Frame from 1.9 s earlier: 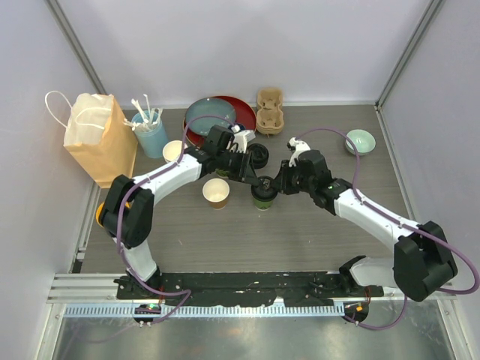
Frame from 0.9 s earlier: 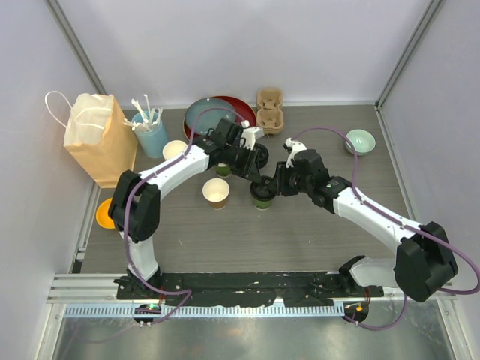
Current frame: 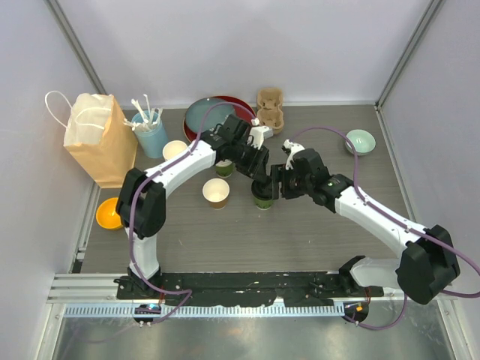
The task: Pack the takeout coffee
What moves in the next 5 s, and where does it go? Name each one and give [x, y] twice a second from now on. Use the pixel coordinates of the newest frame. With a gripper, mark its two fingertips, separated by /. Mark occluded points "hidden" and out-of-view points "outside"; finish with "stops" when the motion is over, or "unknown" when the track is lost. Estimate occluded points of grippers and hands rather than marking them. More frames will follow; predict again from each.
green paper cup with black lid: [264, 193] [264, 193] [265, 193] [265, 193] [265, 193] [266, 193] [267, 195] [268, 196] [267, 197] [265, 204] [270, 204]
robot's left gripper: [259, 177]/[266, 181] [259, 172]/[269, 177] [249, 187]/[256, 189] [253, 194]/[258, 196] [255, 190]/[260, 191] [256, 189]/[259, 190] [257, 192]/[260, 194] [258, 192]/[260, 194] [258, 192]/[260, 193] [255, 184]/[261, 188] [252, 176]/[258, 179]
robot's right gripper: [265, 193]/[280, 190] [264, 180]/[279, 176] [266, 182]/[276, 178] [268, 183]/[274, 180] [271, 181]/[274, 180] [273, 181]/[274, 180] [273, 185]/[275, 184] [275, 187]/[276, 187] [276, 188]/[277, 187] [278, 192]/[279, 192] [283, 196]/[284, 195]

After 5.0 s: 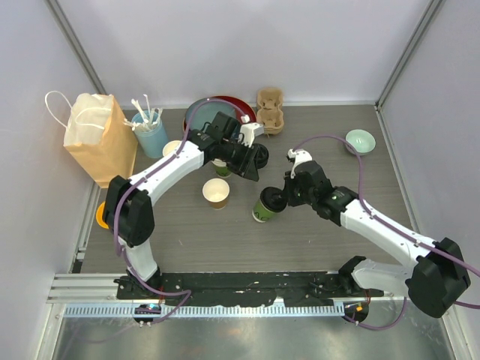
green paper cup with black lid: [270, 204] [284, 182] [301, 170] stops
robot's left gripper: [252, 176]/[258, 179] [247, 173]/[255, 177] [230, 164]/[240, 170] [216, 157]/[228, 163] [199, 152]/[211, 158] [186, 157]/[199, 161] [187, 161]/[199, 164] [189, 162]/[200, 165] [189, 164]/[201, 166] stops
robot's right gripper: [283, 194]/[285, 194] [299, 172]/[300, 172] [312, 160]/[314, 160] [306, 154]/[316, 152] [272, 141]/[280, 133] [258, 159]/[258, 150] [259, 165]/[258, 157] [258, 163]/[256, 153] [260, 159]/[258, 149] [260, 155]/[258, 147] [260, 155]/[259, 150]

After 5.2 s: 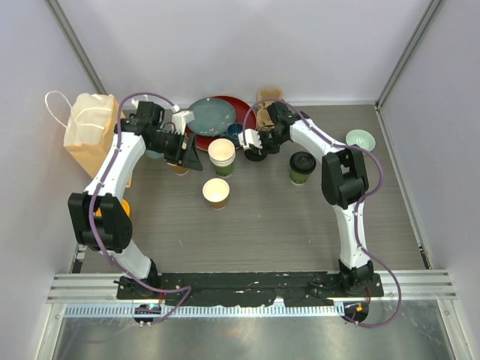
brown paper cup: [216, 193] [216, 193] [216, 193] [217, 194] [224, 197] [233, 200] stops
black cup lid: [256, 148] [256, 148] [259, 148] [264, 147] [274, 161] [262, 184] [240, 192] [236, 194] [234, 196] stops
robot's left gripper: [192, 165]/[202, 168] [192, 166]/[202, 169] [192, 177]/[202, 179] [198, 182]/[207, 184] [215, 194]/[222, 197] [221, 189]/[232, 194] [193, 177]/[205, 180] stops
robot's right gripper: [259, 155]/[258, 151] [259, 155]/[259, 154] [262, 147]/[262, 145] [266, 156]/[266, 155] [272, 167]/[272, 166] [265, 193]/[265, 191] [239, 199]/[238, 198] [235, 203]/[235, 202] stops

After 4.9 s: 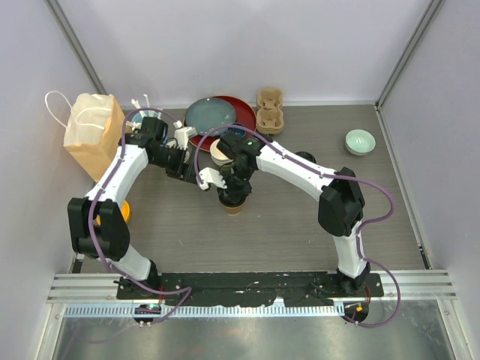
robot's left gripper: [191, 180]/[203, 183] [192, 183]/[203, 186] [194, 186]/[205, 188] [198, 187]/[207, 189] [211, 188]/[217, 188] [217, 188]/[221, 188] [218, 190]/[222, 190] [218, 194]/[222, 193] [221, 196]/[221, 196] stops
robot's right gripper: [234, 202]/[233, 201] [234, 204]/[233, 203] [235, 207]/[233, 200] [227, 198]/[226, 188] [251, 179]/[257, 176] [241, 182]/[245, 181] [244, 186]/[248, 185] [244, 190]/[249, 189] [244, 191]/[247, 191] [245, 190]/[247, 189] [243, 188]/[246, 187]

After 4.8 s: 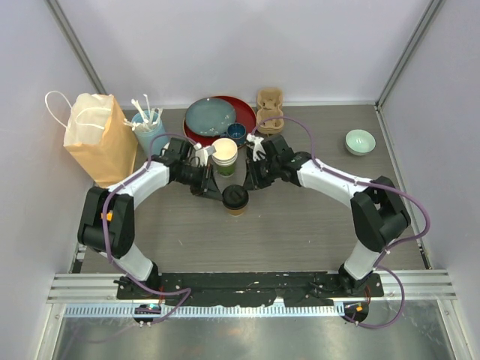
robot's left gripper: [222, 199]/[223, 199] [219, 198]/[221, 198] [219, 191]/[221, 192] [216, 184]/[220, 184] [215, 177]/[221, 178] [218, 175]/[225, 176] [224, 187]/[231, 188] [222, 194]/[228, 195] [218, 198]/[226, 199] [218, 187]/[226, 188] [221, 188]/[228, 189]
robot's right gripper: [244, 189]/[246, 188] [240, 181]/[246, 178] [244, 179]/[249, 177] [243, 174]/[249, 172] [255, 176]/[263, 174] [244, 197]/[253, 195] [247, 190]/[253, 190] [242, 186]/[248, 185] [237, 183]/[245, 181] [251, 181]/[256, 181] [246, 199]/[252, 198]

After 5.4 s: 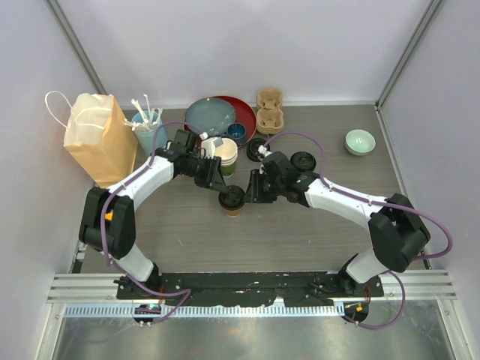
brown paper cup: [232, 201] [231, 201] [230, 201] [230, 202] [230, 204] [230, 204] [231, 204] [231, 204] [230, 207] [261, 166] [294, 121]
black cup lid: [232, 197] [231, 197] [230, 197] [230, 199] [230, 200] [230, 201] [231, 201] [231, 201] [230, 204] [261, 163] [295, 118]
robot's left gripper: [223, 190]/[228, 190] [223, 192]/[225, 192] [222, 192]/[224, 193] [220, 193]/[222, 193] [220, 195]/[222, 196] [214, 187]/[219, 187] [205, 181]/[213, 182] [204, 181]/[211, 182] [202, 180]/[210, 181] stops
robot's right gripper: [243, 201]/[249, 201] [243, 202]/[245, 202] [243, 202]/[245, 202] [242, 199]/[244, 199] [243, 199]/[246, 199] [244, 189]/[255, 188] [239, 196]/[248, 194] [239, 198]/[243, 197] [238, 199]/[239, 199] [252, 176]/[253, 176] [302, 117]/[303, 117]

